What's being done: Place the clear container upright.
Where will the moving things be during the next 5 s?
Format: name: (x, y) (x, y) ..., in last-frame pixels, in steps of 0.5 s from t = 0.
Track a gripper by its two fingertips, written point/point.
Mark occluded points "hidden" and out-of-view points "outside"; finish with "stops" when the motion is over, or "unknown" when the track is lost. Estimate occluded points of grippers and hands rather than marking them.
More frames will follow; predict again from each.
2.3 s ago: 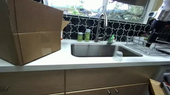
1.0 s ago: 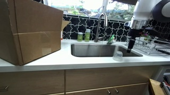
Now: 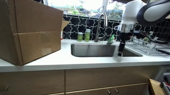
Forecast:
clear plastic container: (118, 56) (118, 56) (124, 56) (130, 56) (132, 56) (132, 56) (132, 56) (132, 56) (132, 57) (133, 56) (136, 56)
gripper: (120, 51)/(120, 56) (119, 54)/(118, 56) (125, 53)/(124, 56) (131, 51)/(131, 56) (133, 51)/(132, 56) (132, 51)/(132, 56) (132, 51)/(131, 56) (131, 51)/(131, 56) (132, 52)/(132, 55) (132, 54)/(132, 56) (138, 54)/(136, 54)

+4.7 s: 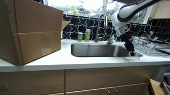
clear plastic container: (134, 56) (137, 56) (137, 56) (138, 56) (134, 55) (132, 54) (132, 55) (132, 56) (132, 56) stops
gripper: (134, 54)/(133, 56) (138, 55)/(136, 55) (138, 55)/(136, 55) (140, 55)/(137, 53) (136, 54)/(131, 51) (134, 54)/(129, 52) (134, 55)/(128, 54) (134, 55)/(129, 54) (135, 55)/(129, 54) (135, 54)/(127, 53) (136, 52)/(126, 51)

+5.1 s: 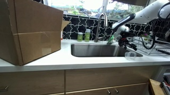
gripper: (136, 50)/(127, 49) (144, 43)/(136, 43) (150, 37)/(144, 38) (145, 33)/(140, 35) (130, 33)/(127, 36) (128, 33)/(125, 36) (125, 31)/(126, 36) (127, 34)/(131, 40) (128, 35)/(133, 41) (127, 37)/(132, 43) (127, 42)/(133, 49)

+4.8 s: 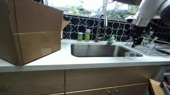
gripper: (127, 40)/(133, 47) (128, 45)/(134, 52) (128, 47)/(135, 54) (127, 48)/(134, 55) (127, 51)/(132, 56) (127, 54)/(129, 55) (128, 56)/(129, 56) (127, 55)/(131, 58) (126, 50)/(133, 55) (132, 42)/(136, 47) (140, 29)/(139, 33)

